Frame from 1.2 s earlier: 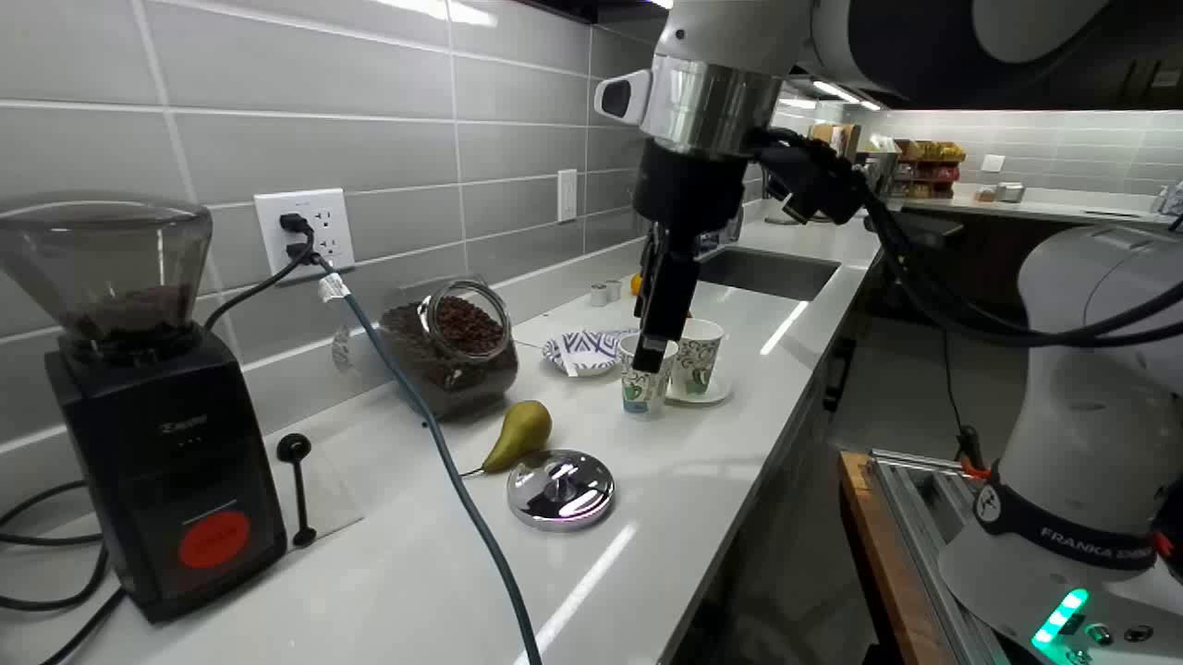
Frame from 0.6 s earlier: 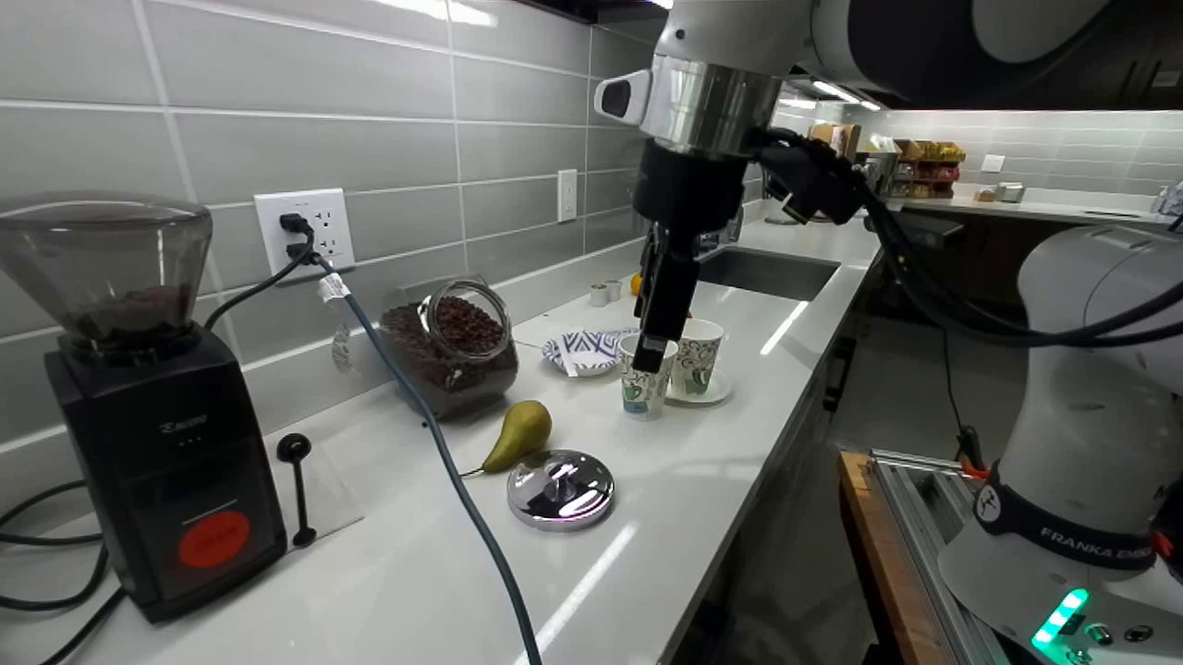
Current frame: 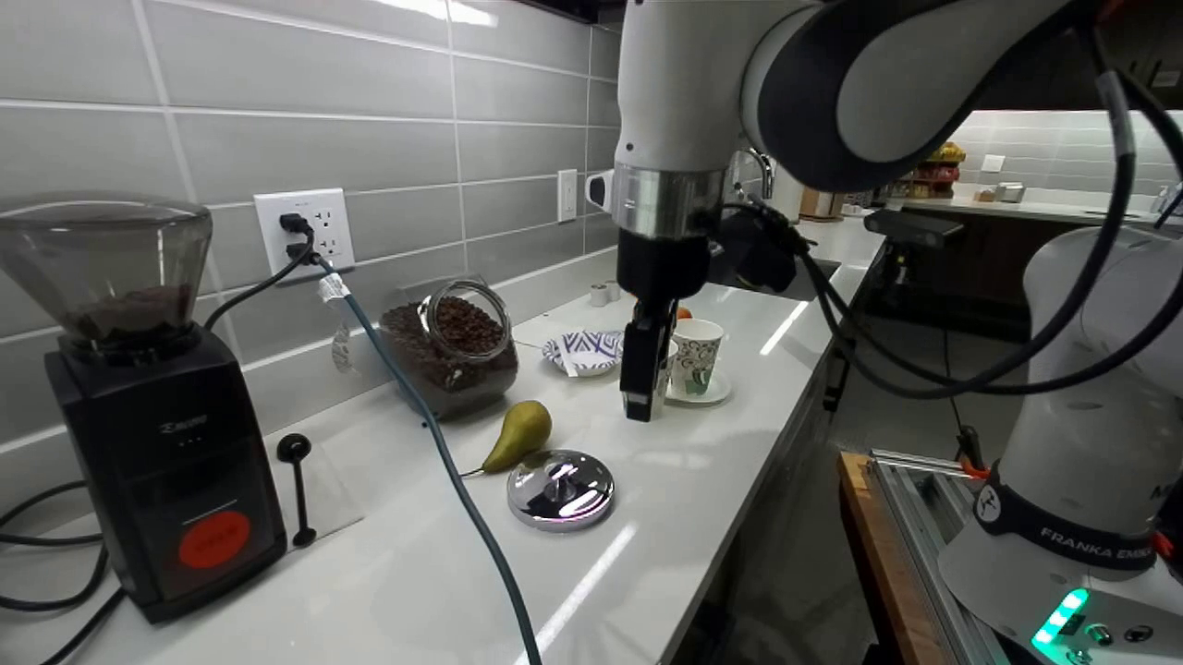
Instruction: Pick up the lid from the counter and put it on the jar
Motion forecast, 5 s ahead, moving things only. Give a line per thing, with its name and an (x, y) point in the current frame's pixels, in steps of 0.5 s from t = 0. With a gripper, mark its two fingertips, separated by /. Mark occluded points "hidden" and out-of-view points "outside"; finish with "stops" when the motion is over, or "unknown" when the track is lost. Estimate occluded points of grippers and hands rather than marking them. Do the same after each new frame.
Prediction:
round chrome lid: (560, 488) (560, 488) (560, 488) (560, 488) (559, 488) (559, 489) (528, 428) (482, 336) (474, 301) (475, 280) (485, 291)
gripper: (654, 365)/(637, 412) (634, 414)/(604, 456) (613, 435)/(574, 471) (588, 455)/(557, 480) (576, 457)/(543, 481) (567, 465)/(544, 481) (559, 423)/(535, 438) (497, 309)/(471, 318) (483, 256)/(457, 262) (489, 261)/(464, 271) (499, 275)/(476, 286)

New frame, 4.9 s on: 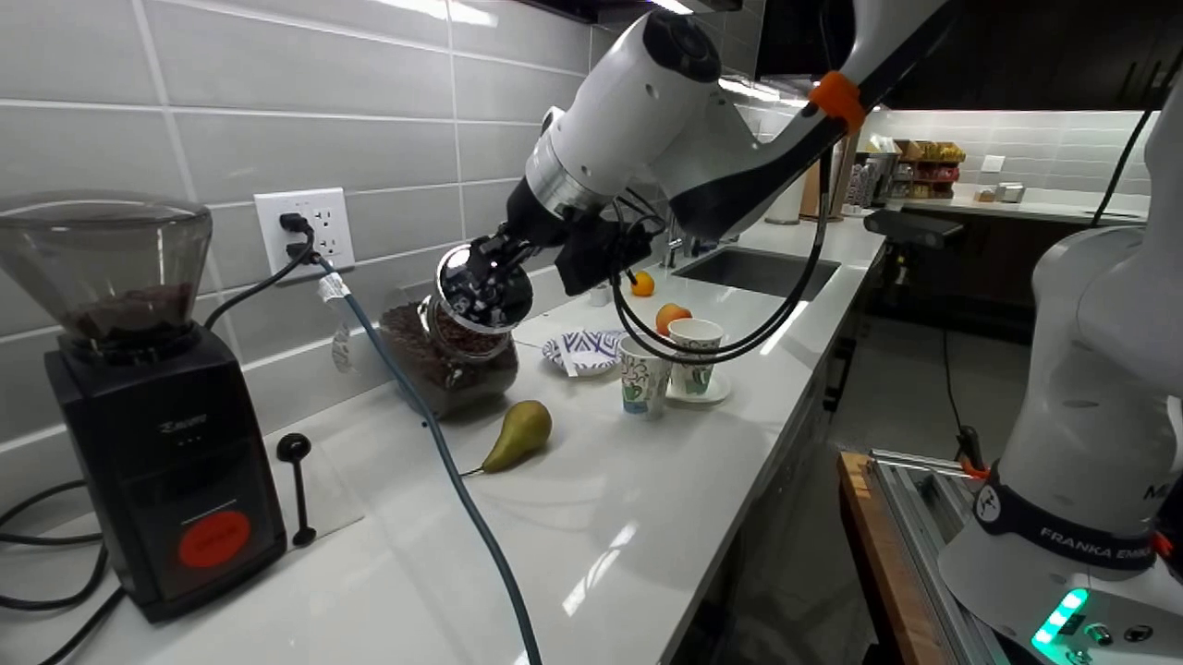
round chrome lid: (484, 288) (490, 305) (486, 312) (475, 317) stops
gripper: (498, 272)/(474, 283) (504, 292)/(480, 302) (502, 299)/(478, 307) (491, 306)/(467, 314) (481, 303)/(456, 311) (482, 303)/(457, 311) (487, 300)/(463, 307) (488, 301)/(464, 308) (489, 304)/(465, 312) stops

